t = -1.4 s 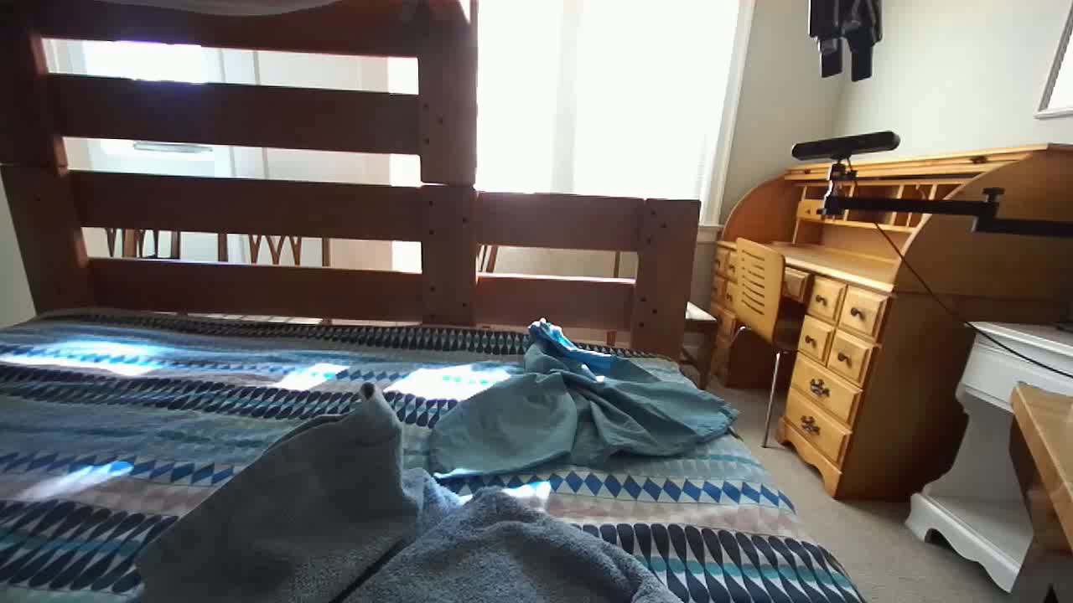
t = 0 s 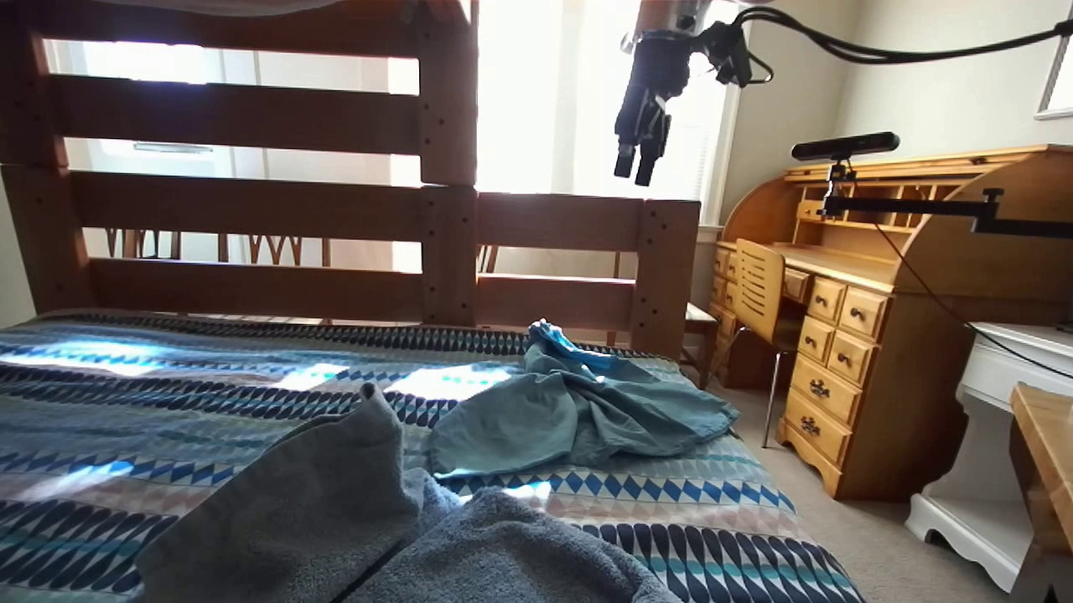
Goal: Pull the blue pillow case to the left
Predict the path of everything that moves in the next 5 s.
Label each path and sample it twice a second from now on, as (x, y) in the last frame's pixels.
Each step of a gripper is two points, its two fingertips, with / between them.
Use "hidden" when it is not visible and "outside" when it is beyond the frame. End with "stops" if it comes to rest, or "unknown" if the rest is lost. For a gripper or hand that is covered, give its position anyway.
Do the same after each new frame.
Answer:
gripper: (643, 184)/(624, 178) (612, 246)/(592, 247) (608, 246)/(588, 246) (552, 309)/(541, 316) (509, 356)/(509, 380) (498, 366)/(497, 392) (507, 405)/(509, 440) (503, 433)/(509, 474) (497, 428)/(508, 472) (492, 432)/(503, 477) (483, 446)/(489, 471)

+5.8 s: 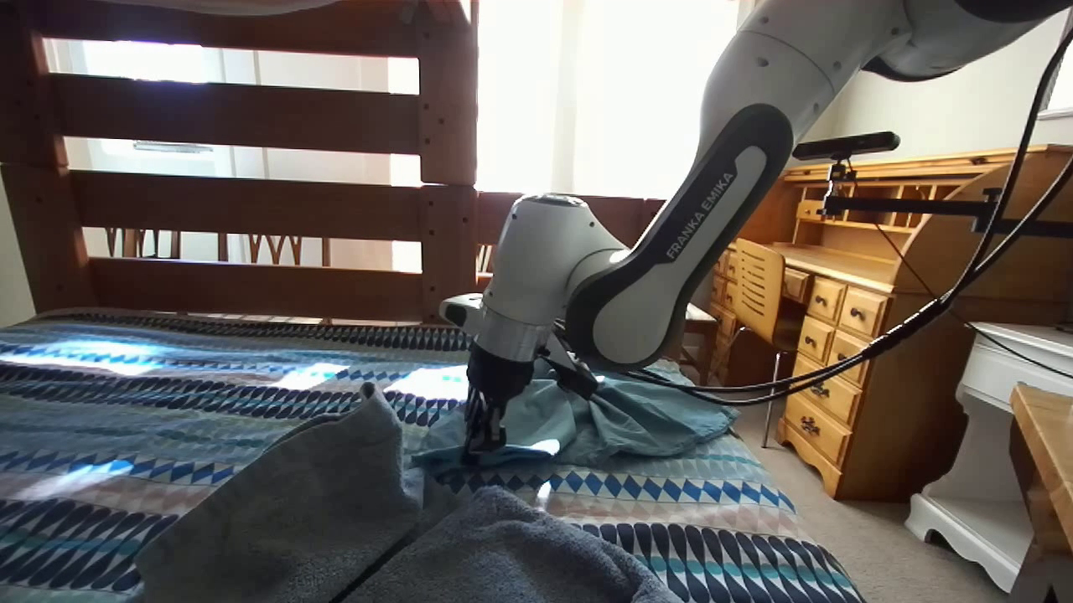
blue pillow case: (577, 412) (565, 413) (548, 415) (531, 414) (526, 421) (520, 443) (505, 473) (538, 491) (578, 506) stops
gripper: (469, 462)/(470, 463) (439, 410)/(439, 411) (393, 369)/(393, 369) (378, 354)/(379, 355) (425, 367)/(426, 368) (426, 404)/(429, 405) (433, 446)/(438, 447) (446, 483)/(504, 499) (352, 351)/(468, 397) (426, 298)/(489, 334) (471, 298)/(502, 322)

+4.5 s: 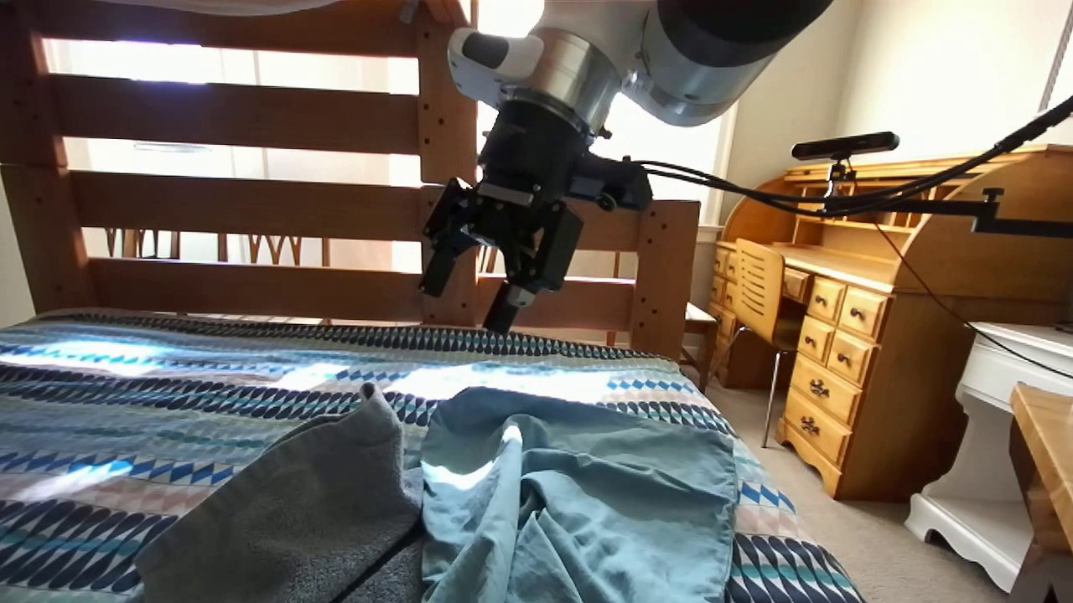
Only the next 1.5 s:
gripper: (430, 297)/(490, 333) (474, 298)/(503, 322) (502, 310)/(505, 326) (509, 311)/(496, 329)

